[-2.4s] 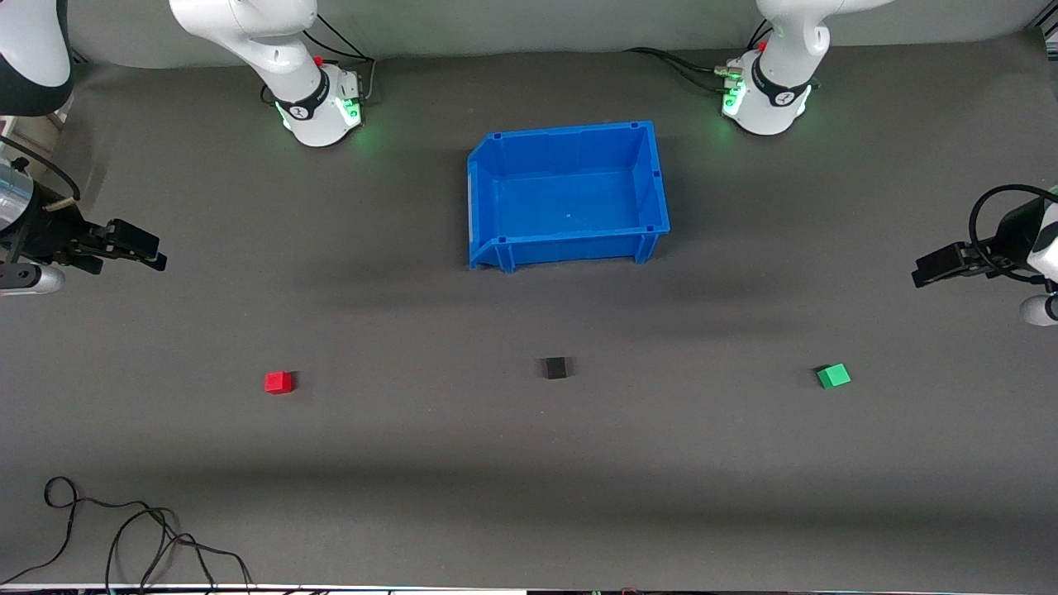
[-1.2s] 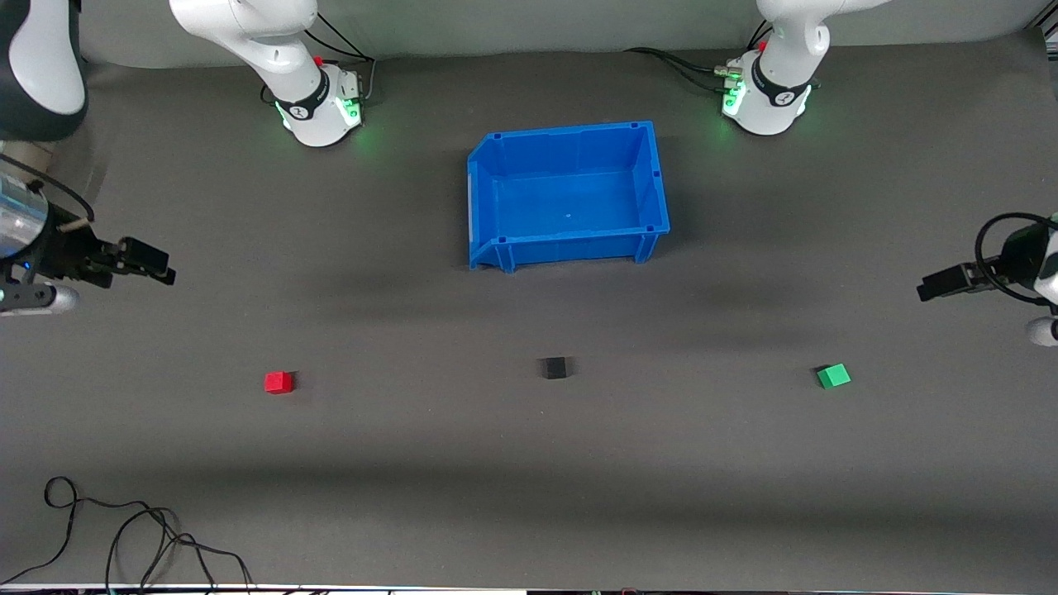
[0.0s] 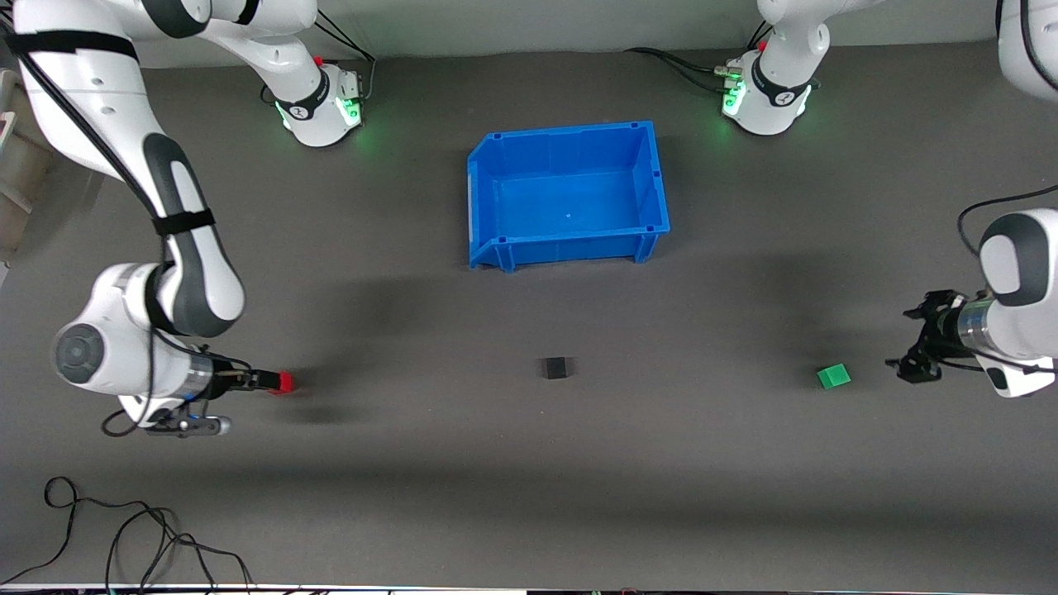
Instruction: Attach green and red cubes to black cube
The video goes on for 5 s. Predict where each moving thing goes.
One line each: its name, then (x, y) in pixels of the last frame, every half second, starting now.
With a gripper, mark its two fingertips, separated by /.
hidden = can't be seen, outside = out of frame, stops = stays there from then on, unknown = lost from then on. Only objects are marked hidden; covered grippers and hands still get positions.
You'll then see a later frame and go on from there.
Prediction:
red cube: (279, 382) (279, 382) (279, 382) (279, 382) (279, 382) (287, 381) (304, 380) (351, 374) (420, 369) (456, 367) (485, 366)
green cube: (833, 375) (833, 375) (833, 376) (835, 380) (835, 385) (828, 385) (818, 383) (794, 383) (756, 383) (702, 377) (645, 370)
robot's left gripper: (891, 362)/(908, 317) (867, 393)/(855, 349) (852, 391)/(840, 349) (848, 388)/(842, 370) (851, 395)/(844, 377) (831, 393)/(826, 374) (827, 392)/(823, 372) (810, 393)/(807, 373) (772, 391)/(768, 372) (658, 383)/(653, 365) (599, 377)/(594, 359)
robot's right gripper: (232, 385)/(276, 385) (257, 394)/(299, 394) (255, 393)/(298, 392) (258, 394)/(301, 393) (271, 393)/(294, 392) (276, 392)/(293, 392) (298, 384)/(309, 395) (343, 370)/(350, 387) (417, 363)/(419, 382) (462, 374)/(461, 393) (495, 370)/(494, 388)

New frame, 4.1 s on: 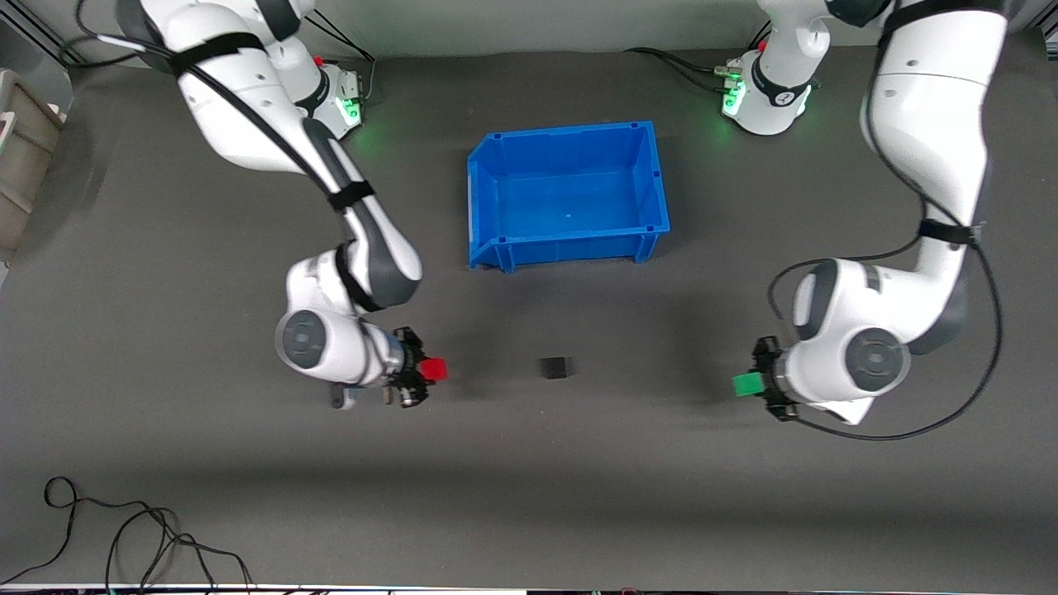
red cube: (431, 369) (461, 367) (490, 365) (519, 364) (529, 364) (531, 367) stops
green cube: (749, 383) (692, 376) (635, 368) (578, 361) (580, 360) (581, 362) (581, 364) stops
robot's left gripper: (759, 392)/(754, 373) (639, 382)/(633, 364) (597, 375)/(592, 357) (587, 367)/(583, 350) (590, 368)/(586, 351) (590, 370)/(586, 353) (595, 378)/(590, 350) (597, 390)/(589, 347) (592, 378)/(589, 359) stops
robot's right gripper: (428, 364)/(430, 383) (469, 376)/(468, 395) (499, 369)/(497, 387) (516, 357)/(514, 375) (522, 356)/(520, 374) (527, 367)/(525, 385) (528, 367)/(527, 385) stops

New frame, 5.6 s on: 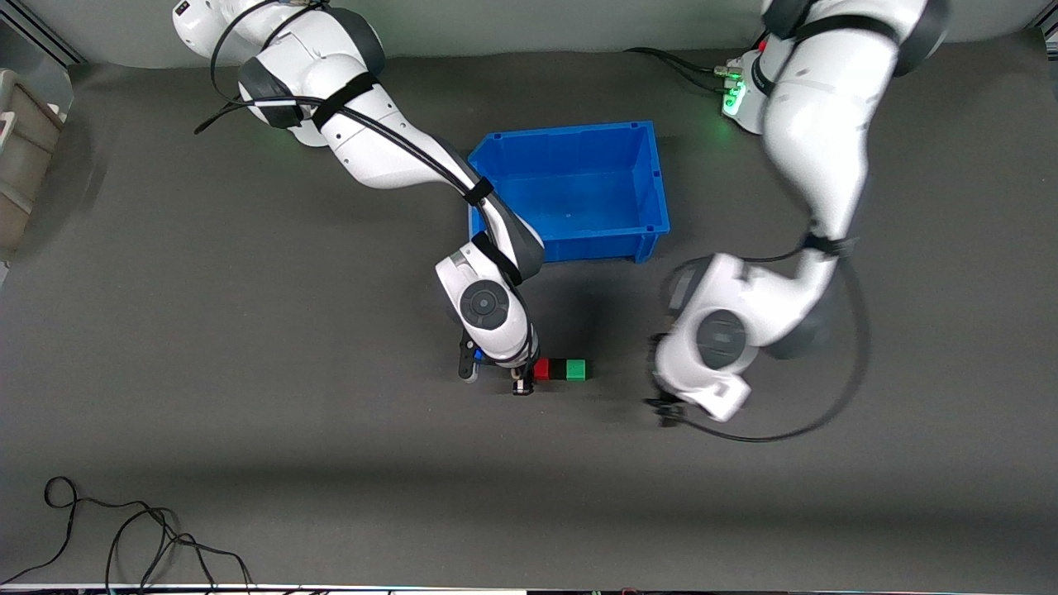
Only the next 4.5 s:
robot's left gripper: (662, 409)/(656, 362) (807, 382)/(833, 336) (910, 346)/(960, 317) (959, 316)/(1020, 296) (964, 305)/(1031, 293) (934, 301)/(1003, 293) (919, 282)/(990, 276) stops
robot's right gripper: (534, 361)/(532, 382) (535, 355)/(532, 398) (486, 337)/(497, 384) (301, 272)/(341, 315) (129, 229)/(187, 247) (133, 280)/(190, 285) (125, 282)/(184, 286) (109, 282)/(168, 284) (105, 257)/(164, 258) (100, 256)/(160, 256)

